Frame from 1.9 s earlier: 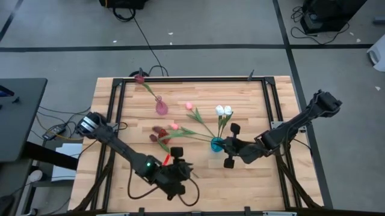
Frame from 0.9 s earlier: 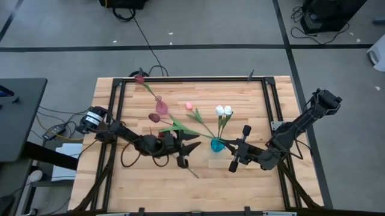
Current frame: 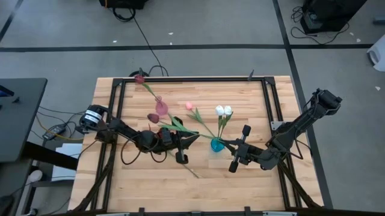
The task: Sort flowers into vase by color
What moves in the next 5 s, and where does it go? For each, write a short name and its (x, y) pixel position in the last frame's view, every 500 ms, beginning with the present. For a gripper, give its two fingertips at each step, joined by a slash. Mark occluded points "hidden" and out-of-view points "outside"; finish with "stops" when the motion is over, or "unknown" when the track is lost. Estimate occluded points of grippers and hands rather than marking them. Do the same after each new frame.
dark red tulip: (177, 127) (177, 128) (179, 131) (181, 132) (183, 133) (182, 131) (185, 133) (186, 135) stops
robot's left gripper: (198, 132)/(199, 135) (198, 135)/(198, 135) (199, 135)/(199, 138) (201, 135)/(202, 137) (202, 134)/(202, 136) (201, 132)/(202, 134) (201, 132)/(202, 134) (203, 138)/(204, 141) (203, 133)/(204, 142) (206, 135)/(207, 142) (206, 138)/(206, 139)
robot's right gripper: (219, 141)/(219, 140) (218, 142)/(219, 140) (218, 141)/(218, 141) (218, 143)/(218, 142) (217, 147)/(218, 144) (212, 154)/(213, 144) (208, 147)/(208, 145) (209, 143)/(210, 142) stops

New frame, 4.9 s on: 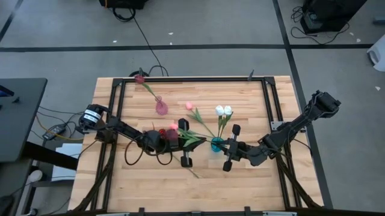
dark red tulip: (188, 138) (185, 131) (164, 112) (164, 105) (163, 97) (162, 93) stops
dark red tulip: (147, 87) (147, 87) (147, 87) (148, 87) (149, 88) (150, 86) (152, 83) (153, 80) stops
robot's left gripper: (206, 138)/(206, 139) (200, 132)/(200, 132) (172, 108)/(172, 109) (164, 96)/(164, 96) (164, 93)/(165, 93) (166, 95)/(166, 95) (164, 93)/(164, 93) (163, 87)/(163, 88) (163, 91)/(166, 94) (158, 94)/(161, 98) (165, 124)/(165, 129)
robot's right gripper: (212, 143)/(212, 142) (218, 149)/(219, 140) (230, 144)/(232, 135) (226, 142)/(228, 134) (225, 144)/(227, 135) (225, 145)/(227, 136) (225, 145)/(227, 137) (222, 143)/(224, 135) (222, 144)/(224, 136) (222, 144)/(224, 136) (218, 162)/(217, 154)

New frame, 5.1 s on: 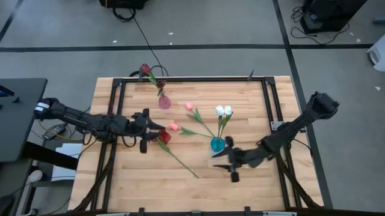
dark red tulip: (168, 151) (168, 151) (168, 151) (164, 164) (173, 162) (175, 161) (175, 161) (175, 161) (179, 160) stops
robot's left gripper: (166, 128)/(166, 133) (165, 130)/(166, 135) (165, 135)/(165, 140) (165, 137)/(166, 142) (167, 141)/(167, 147) (175, 151)/(175, 156) (175, 151)/(175, 156) (175, 151)/(175, 156) (175, 152)/(175, 157) (172, 165)/(171, 170) (182, 174)/(181, 180)
robot's right gripper: (213, 166)/(212, 157) (192, 177)/(192, 170) (193, 176)/(194, 169) (196, 173)/(196, 172) (208, 162)/(208, 162) (205, 169)/(206, 166) (208, 168)/(209, 164) (209, 170)/(209, 166) (212, 167)/(212, 167) (213, 161)/(213, 161) (200, 176)/(200, 173)

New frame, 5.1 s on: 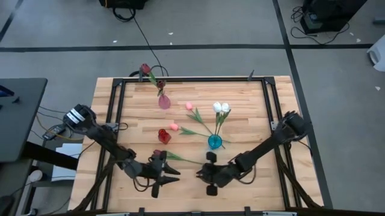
dark red tulip: (179, 158) (179, 158) (178, 158) (181, 156) (182, 156) (182, 157) (182, 156) (186, 154) (191, 164) (195, 163) (194, 162)
robot's left gripper: (180, 174)/(180, 179) (168, 166)/(168, 171) (168, 165)/(167, 171) (168, 164)/(168, 169) (173, 169)/(172, 174) (173, 168)/(173, 174) (173, 169)/(173, 174) (173, 173)/(173, 178) (196, 167)/(196, 173) (204, 162)/(205, 168) (205, 164)/(205, 170)
robot's right gripper: (197, 177)/(197, 173) (185, 166)/(186, 161) (185, 161)/(185, 158) (188, 157)/(188, 157) (190, 163)/(191, 161) (184, 159)/(185, 155) (185, 159)/(185, 158) (191, 152)/(191, 152) (195, 166)/(195, 165) stops

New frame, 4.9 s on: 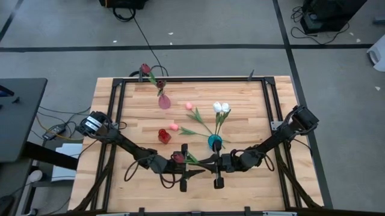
dark red tulip: (161, 91) (161, 91) (161, 91) (161, 91) (161, 91) (161, 91) (161, 91) (161, 89) (161, 86) (165, 83) (165, 84)
dark red tulip: (194, 162) (193, 161) (185, 159) (176, 155) (153, 123) (140, 102) (141, 93) (151, 87) (155, 83) (158, 85) (157, 86)
robot's left gripper: (205, 164)/(205, 170) (205, 163)/(205, 167) (205, 165)/(205, 165) (186, 152)/(186, 152) (164, 119)/(164, 119) (147, 98)/(147, 98) (150, 90)/(150, 90) (157, 89)/(157, 89) (160, 88)/(160, 88) (158, 91)/(161, 94) (153, 91)/(156, 95)
robot's right gripper: (197, 164)/(197, 163) (197, 164)/(197, 163) (197, 166)/(197, 163) (214, 169)/(215, 159) (224, 162)/(224, 154) (223, 157)/(223, 149) (218, 154)/(217, 147) stops

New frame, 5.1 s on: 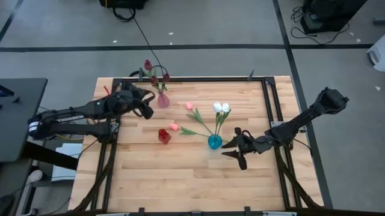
pink tulip: (192, 133) (192, 133) (192, 133) (199, 117) (201, 98) (200, 91) (193, 107) (185, 114) (183, 120) (180, 120) (165, 116)
robot's left gripper: (151, 92)/(154, 96) (159, 106)/(162, 111) (164, 117)/(166, 122) (164, 118)/(166, 123) (174, 120)/(176, 125) (179, 116)/(181, 120) (186, 112)/(188, 118) (200, 119)/(201, 126) (198, 118)/(199, 125) (196, 120)/(196, 121) (179, 121)/(179, 122)
robot's right gripper: (221, 153)/(221, 147) (228, 147)/(229, 142) (225, 143)/(226, 139) (227, 136)/(227, 135) (229, 122)/(229, 121) (236, 110)/(236, 110) (232, 126)/(232, 126) (222, 135)/(222, 134) (220, 136)/(221, 135) (220, 136)/(221, 136) (230, 149)/(231, 140)

